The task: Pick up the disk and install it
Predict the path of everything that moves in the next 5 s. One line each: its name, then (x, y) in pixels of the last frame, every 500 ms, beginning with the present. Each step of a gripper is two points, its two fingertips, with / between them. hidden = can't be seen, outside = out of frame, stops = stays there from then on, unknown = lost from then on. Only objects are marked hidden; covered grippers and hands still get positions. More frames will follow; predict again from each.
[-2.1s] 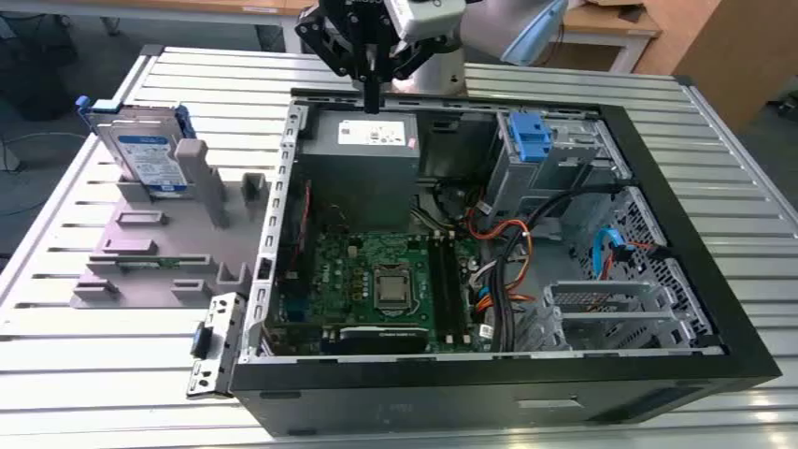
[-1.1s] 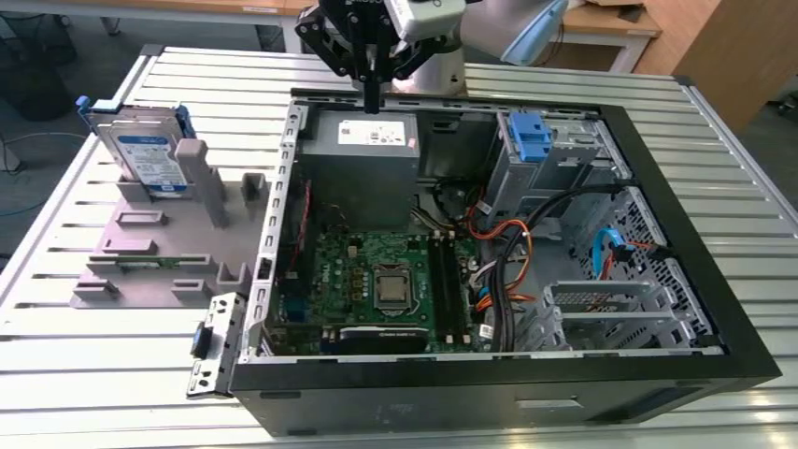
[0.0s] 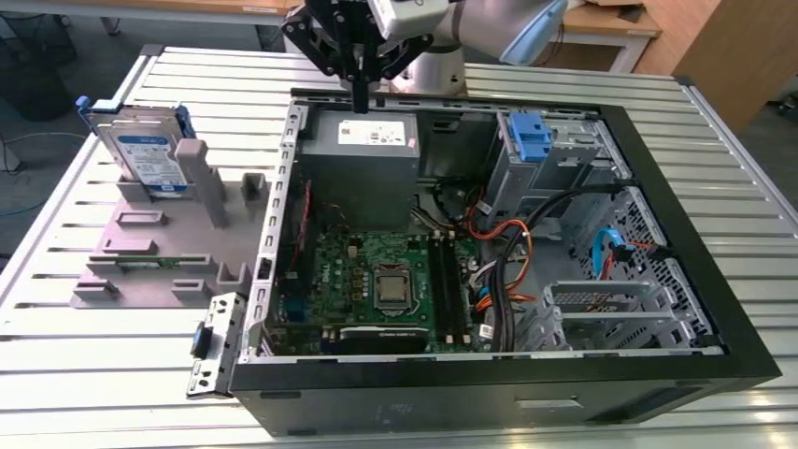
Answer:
black robot gripper: (357, 111)/(364, 111) (349, 110)/(356, 110) (343, 110)/(350, 110) (343, 110)/(350, 110) (340, 110)/(347, 110) (332, 110)/(339, 110) (322, 110)/(330, 110) (309, 110)/(316, 110) (299, 110)/(306, 110) (290, 109)/(297, 109) (282, 108)/(290, 108)

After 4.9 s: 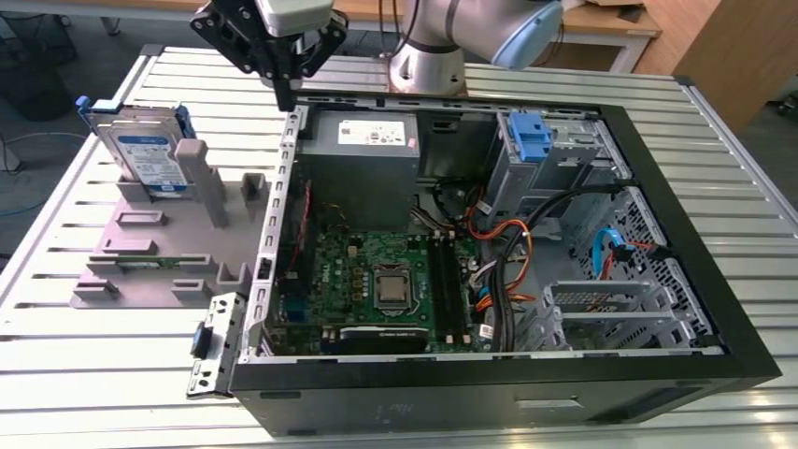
black robot gripper: (283, 109)/(291, 109) (279, 108)/(287, 108) (275, 108)/(283, 108) (271, 107)/(279, 107) (267, 105)/(274, 105) (260, 103)/(267, 103) (251, 102)/(259, 102) (246, 102)/(253, 102) (242, 102)/(249, 102) (237, 101)/(245, 101) (233, 101)/(241, 101)

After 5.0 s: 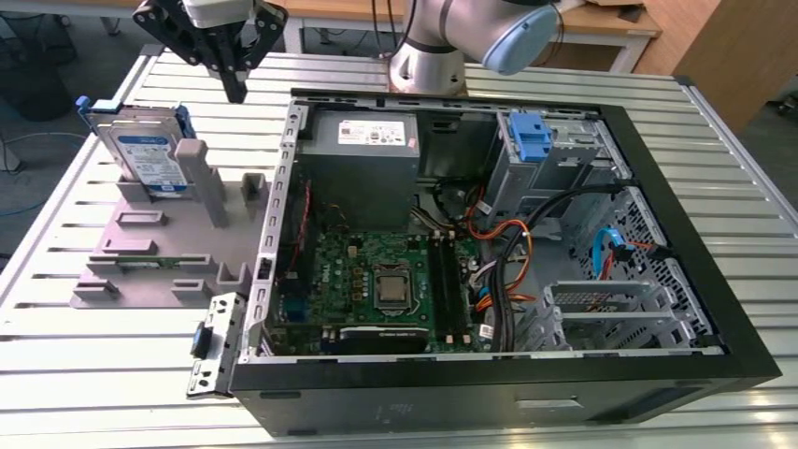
black robot gripper: (233, 101)/(241, 101) (225, 100)/(233, 100) (218, 99)/(225, 99) (210, 97)/(217, 97) (202, 96)/(210, 96) (196, 95)/(204, 95) (191, 95)/(198, 95) (186, 95)/(193, 95) (181, 96)/(188, 96) (176, 96)/(183, 96) (172, 95)/(179, 95)

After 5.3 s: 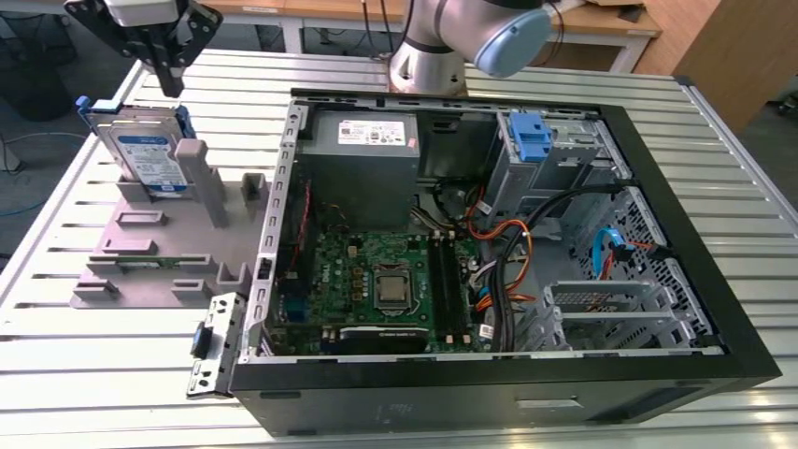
black robot gripper: (170, 95)/(177, 95) (164, 96)/(172, 96) (163, 97)/(170, 97) (163, 100)/(171, 100) (154, 100)/(162, 100) (145, 100)/(153, 100) (136, 101)/(144, 101) (131, 102)/(138, 102) (130, 104)/(137, 104) stops

